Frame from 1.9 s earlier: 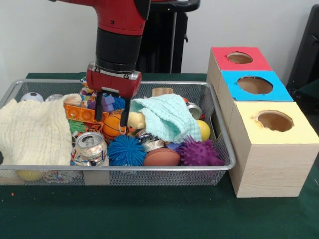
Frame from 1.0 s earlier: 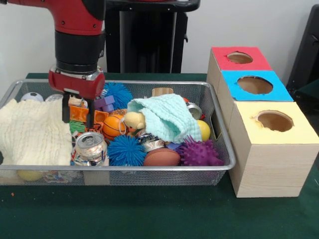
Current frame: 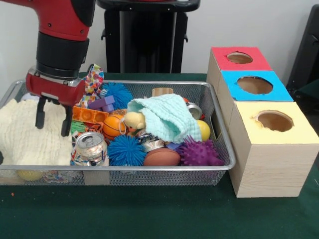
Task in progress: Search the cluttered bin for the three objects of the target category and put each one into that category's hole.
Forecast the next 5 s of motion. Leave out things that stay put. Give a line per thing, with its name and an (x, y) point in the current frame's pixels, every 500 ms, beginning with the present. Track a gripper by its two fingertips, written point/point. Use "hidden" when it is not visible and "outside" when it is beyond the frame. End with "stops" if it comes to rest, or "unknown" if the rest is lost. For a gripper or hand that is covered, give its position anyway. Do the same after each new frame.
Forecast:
cream cloth: (35, 131) (35, 131) (33, 131) (34, 131) (38, 127) (47, 105) (80, 99) (104, 94) (119, 94) (134, 96) (135, 101)
long orange toy brick: (86, 115) (86, 115) (88, 115) (88, 115) (87, 117) (86, 117) (79, 114) (75, 113) (75, 113) (79, 114) (80, 114)
gripper: (61, 134)/(42, 128) (46, 155)/(28, 149) (40, 167)/(37, 166) (37, 160)/(36, 160) (36, 125)/(35, 125) (43, 94)/(42, 94) (75, 88)/(75, 88) (108, 87)/(108, 87) (129, 88)/(129, 88) (149, 92)/(149, 92) (150, 102)/(150, 102)

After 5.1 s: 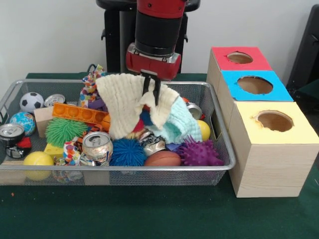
cream cloth: (135, 102) (107, 112) (81, 122) (57, 115) (25, 113) (15, 109) (17, 109) (19, 110) (19, 111) (20, 111) (24, 115)
crushed beige soda can: (97, 149) (96, 150) (68, 152) (52, 152) (55, 148) (65, 140) (71, 143) stops
small orange basketball: (114, 124) hidden hidden (107, 128) stops
gripper: (146, 105)/(146, 105) (107, 127)/(106, 127) (61, 137)/(61, 137) (24, 133)/(24, 133) outside outside outside (2, 119)/outside (31, 108)/(13, 97) (72, 112)/(59, 104) (104, 111)/(93, 104)

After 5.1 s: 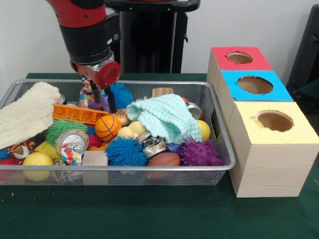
mint green cloth: (166, 118) (166, 118) (166, 118) (166, 118) (165, 118) (161, 116) (135, 114) (75, 118) (27, 127) (7, 149) (12, 156)
small orange basketball: (108, 128) (108, 128) (108, 128) (108, 128) (108, 128) (108, 128) (106, 130) (100, 134) (100, 134) stops
gripper: (111, 111)/(99, 104) (140, 102)/(127, 97) (163, 102)/(150, 98) (170, 115)/(158, 110) (171, 127)/(161, 122) (162, 124)/(162, 124) (134, 115)/(134, 115) (55, 113)/(55, 113) (4, 122)/(4, 122) outside (2, 158)/outside

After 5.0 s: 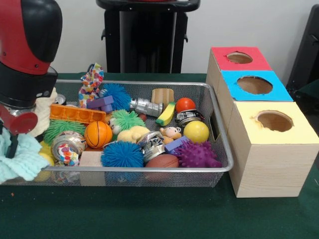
cream cloth: (22, 115) (22, 115) (23, 114) (24, 112) (26, 111) (28, 112) stops
mint green cloth: (12, 156) (21, 157) (24, 155) stops
long orange toy brick: (77, 114) (77, 114) (77, 114) (77, 113) (79, 103) (81, 99) (82, 100) (87, 102) (106, 101) (133, 99) (156, 91)
colorful polka-dot fabric: (91, 85) (91, 85) (91, 85) (91, 84) (92, 83) (94, 81) (93, 82) (96, 81) (113, 83) (133, 80) (159, 70)
blue spiky ball with eyes: (114, 97) (114, 97) (114, 97) (114, 97) (114, 97) (116, 97) (116, 97) (122, 97) (141, 97) (158, 95) (161, 98)
purple toy brick: (101, 104) (101, 104) (101, 104) (101, 104) (102, 104) (105, 101) (105, 101) (110, 102) (128, 103) (160, 106) (172, 110)
small orange basketball: (98, 134) (98, 134) (98, 134) (98, 134) (98, 134) (98, 134) (98, 134) (98, 135) (100, 134) (107, 132) (107, 132)
gripper: (1, 158)/outside (17, 151)/(6, 140) (49, 137)/(36, 125) (64, 124)/(51, 112) (69, 105)/(59, 93) (71, 95)/(63, 83) (72, 97)/(64, 85) (81, 99)/(75, 87) (109, 104)/(105, 92) (135, 102)/(131, 90) (160, 82)/(155, 71)

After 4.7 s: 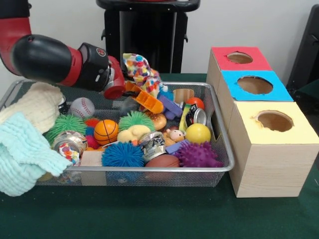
long orange toy brick: (141, 96) (166, 88) (173, 98) (158, 110) (140, 118) (117, 119) (94, 118) (83, 115) stops
colorful polka-dot fabric: (142, 75) (170, 67) (174, 78) (163, 95) (138, 107) (110, 105) (89, 100) (83, 96) stops
blue spiky ball with eyes: (159, 97) (162, 98) (162, 100) (149, 103) (143, 105) (136, 107) (131, 108) stops
purple toy brick: (170, 108) (173, 112) (175, 119) (173, 126) stops
crushed beige soda can: (68, 145) (68, 145) (68, 145) (68, 144) (67, 143) (62, 142) stops
small orange basketball: (107, 132) (107, 132) (106, 132) (103, 133) (102, 133) (93, 136) (88, 138) (92, 137) stops
gripper: (143, 94)/(139, 82) (165, 84)/(158, 73) (165, 107)/(156, 98) (150, 114)/(139, 106) (126, 134)/(112, 127) (111, 132)/(97, 123) (78, 112)/(68, 102) (64, 89)/(56, 79) (83, 84)/(74, 75) (117, 84)/(106, 76) (127, 94)/(117, 85)

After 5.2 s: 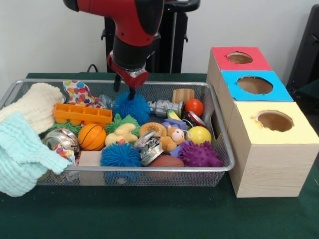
long orange toy brick: (83, 115) (83, 115) (83, 115) (83, 115) (82, 118) (81, 119) (82, 119) (78, 119) (71, 119) (74, 121) (76, 121)
colorful polka-dot fabric: (83, 95) (83, 95) (82, 95) (80, 96) (72, 99) (67, 102) (69, 102) (70, 102) (62, 102) (64, 104) (67, 101)
blue spiky ball with eyes: (131, 108) (130, 109) (124, 109) (117, 109) (103, 109) (98, 108) (99, 110) (96, 109) (82, 101) (71, 93) (86, 91)
gripper: (125, 102)/(116, 93) (120, 109)/(111, 100) (113, 109)/(105, 99) (101, 118)/(94, 108) (85, 120)/(82, 113) (79, 120)/(79, 120) (79, 121)/(79, 121) (83, 117)/(83, 117) (55, 103)/(55, 103) (51, 86)/(51, 86) (66, 85)/(66, 85)

